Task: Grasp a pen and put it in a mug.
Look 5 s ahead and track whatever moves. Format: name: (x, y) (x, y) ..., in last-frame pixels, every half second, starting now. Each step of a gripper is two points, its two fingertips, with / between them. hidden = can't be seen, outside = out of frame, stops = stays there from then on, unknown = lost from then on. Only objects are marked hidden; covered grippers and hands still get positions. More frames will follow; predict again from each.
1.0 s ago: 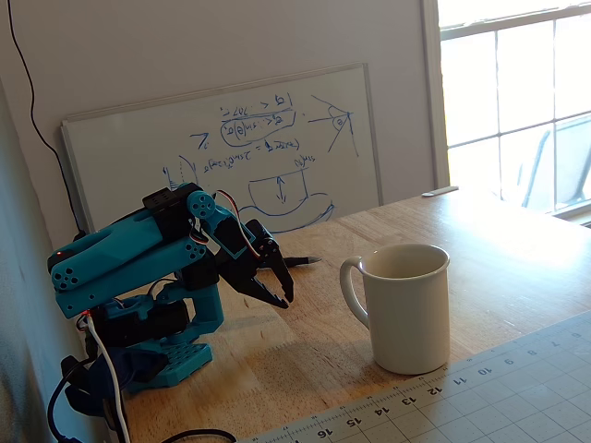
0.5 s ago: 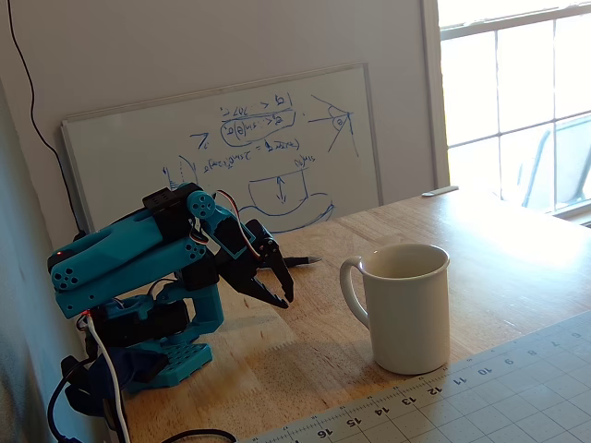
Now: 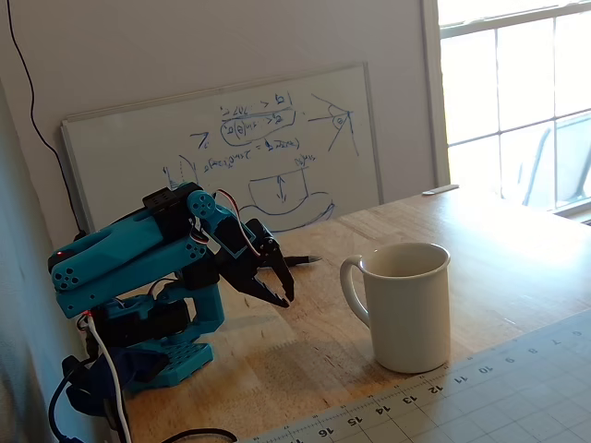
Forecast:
black and silver pen: (272, 265) (272, 265) (272, 265) (272, 265) (272, 265) (272, 265) (272, 265) (272, 265) (271, 266) (279, 255) (324, 199)
black robot gripper: (288, 305)/(292, 300) (305, 272)/(297, 270) (324, 238)/(301, 236) (323, 238)/(303, 227) (314, 248)/(295, 236) (305, 259)/(288, 245) (305, 267)/(284, 254) (308, 267)/(287, 256) (306, 263)/(293, 255) (309, 246)/(305, 242) (347, 178)/(342, 176)

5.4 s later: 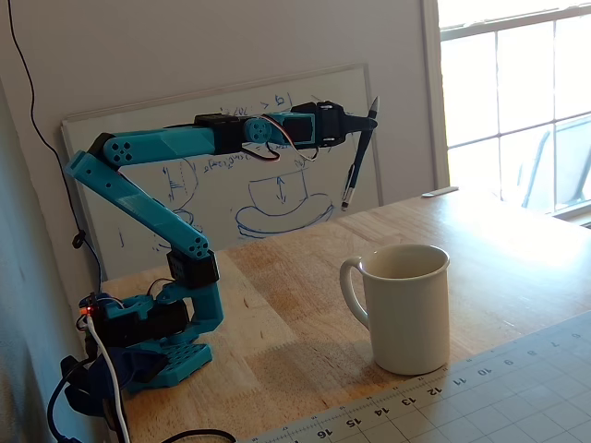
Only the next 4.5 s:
black and silver pen: (361, 153) (387, 117) (397, 140) (417, 226) (422, 287) (420, 290) stops
black robot gripper: (377, 124)/(371, 123) (394, 81)/(388, 82) (407, 101)/(402, 101) (438, 182)/(431, 178) (444, 186)/(428, 180) (401, 156)/(396, 143) (354, 181)/(356, 167) (307, 274)/(315, 263) (288, 307)/(297, 298) (287, 308)/(296, 299)

